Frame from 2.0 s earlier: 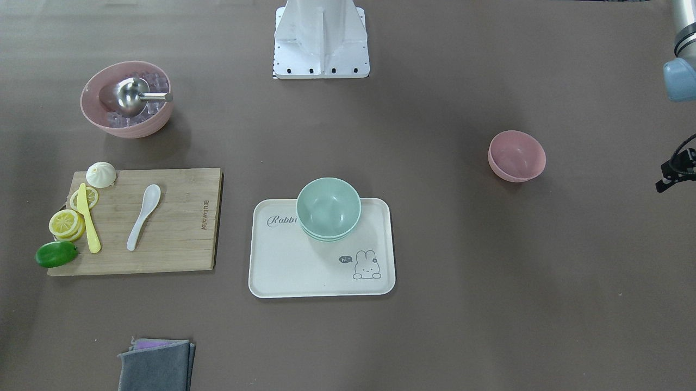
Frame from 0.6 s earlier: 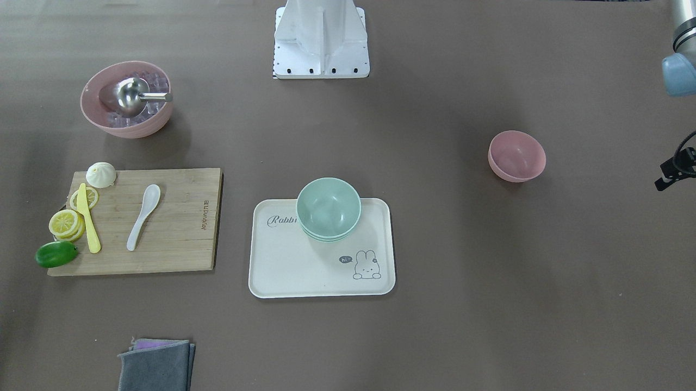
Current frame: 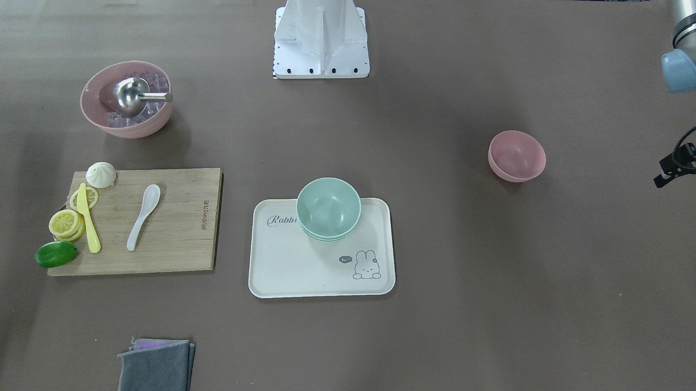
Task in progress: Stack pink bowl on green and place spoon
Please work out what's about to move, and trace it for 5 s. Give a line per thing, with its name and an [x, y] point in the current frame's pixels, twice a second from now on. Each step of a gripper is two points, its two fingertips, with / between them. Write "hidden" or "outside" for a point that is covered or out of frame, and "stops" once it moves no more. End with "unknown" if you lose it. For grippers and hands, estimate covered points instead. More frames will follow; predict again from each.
small pink bowl: [517, 156] [517, 156] [517, 156] [517, 156] [513, 157] [510, 157] [481, 150] [417, 158] [348, 178] [337, 194] [326, 210]
robot's left gripper: outside/[658, 184] outside/[657, 176] [677, 176]/[638, 171] [580, 156]/[545, 150] [539, 148]/[508, 142] [535, 149]/[510, 144] [507, 147]/[504, 147] [441, 163]/[440, 163] [371, 179]/[370, 179] [354, 192]/[352, 192] [358, 205]/[355, 205]
robot's right gripper: outside outside [2, 233]/outside [43, 237]/outside [101, 231]/[56, 237] [152, 219]/[109, 224] [238, 207]/[198, 208] [252, 202]/[213, 201] [179, 212]/[141, 209] [144, 224]/[105, 218] [148, 229]/[112, 221]

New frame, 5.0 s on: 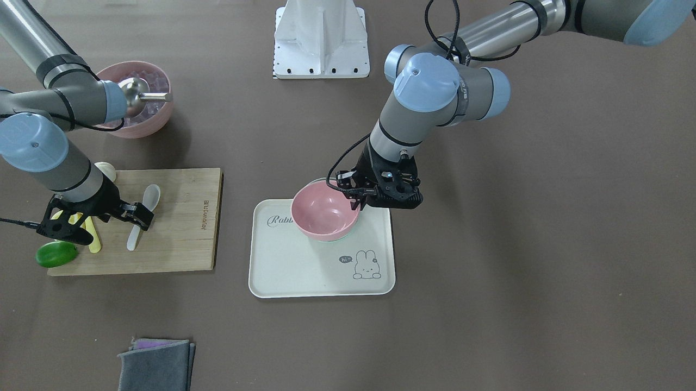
white spoon: [145, 214] [157, 218] [170, 222] [206, 219] [266, 209] [312, 201] [317, 199] stops
robot's left gripper: [359, 205]/[354, 205] [375, 203]/[340, 200] [391, 192]/[351, 187] [481, 161]/[443, 153] [519, 159]/[481, 151] [521, 161]/[484, 153] [526, 161]/[489, 154] [575, 159]/[536, 151] [647, 162]/[607, 151] [667, 162]/[628, 151] [674, 165]/[634, 154]
robot's right gripper: [148, 229]/[113, 221] [154, 222]/[134, 218] [154, 223]/[147, 222] [232, 232]/[224, 229] [301, 214]/[293, 211] [318, 212]/[307, 209] [198, 238]/[160, 229] [28, 250]/outside outside outside outside

